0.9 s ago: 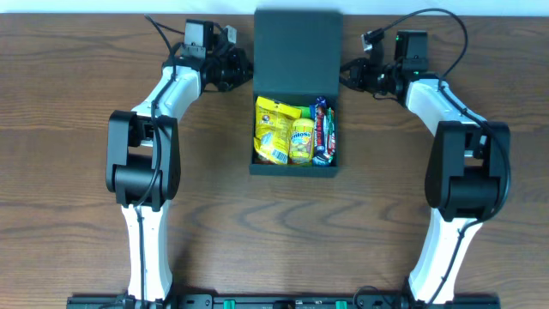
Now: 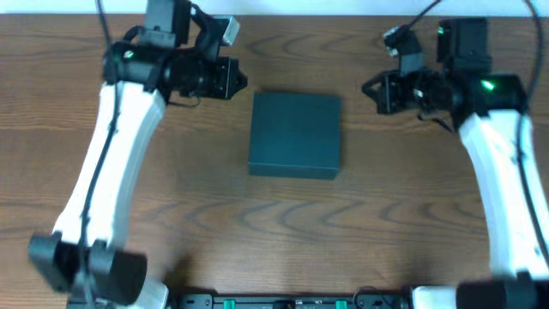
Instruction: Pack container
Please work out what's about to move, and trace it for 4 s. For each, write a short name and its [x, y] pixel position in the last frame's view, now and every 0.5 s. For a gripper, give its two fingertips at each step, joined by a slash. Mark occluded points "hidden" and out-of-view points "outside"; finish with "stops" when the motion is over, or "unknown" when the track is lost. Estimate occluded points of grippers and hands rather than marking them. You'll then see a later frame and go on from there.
robot's left gripper: [247, 78]/[247, 79] [206, 179]/[207, 179] [181, 204]/[219, 209] [174, 208]/[213, 213] [155, 198]/[197, 205] stops
robot's right gripper: [363, 87]/[363, 87] [377, 170]/[377, 170] [353, 209]/[388, 201] [353, 208]/[388, 202] [353, 209]/[388, 202] [353, 209]/[388, 202] [363, 204]/[403, 197] [366, 203]/[408, 196] [368, 201]/[410, 193]

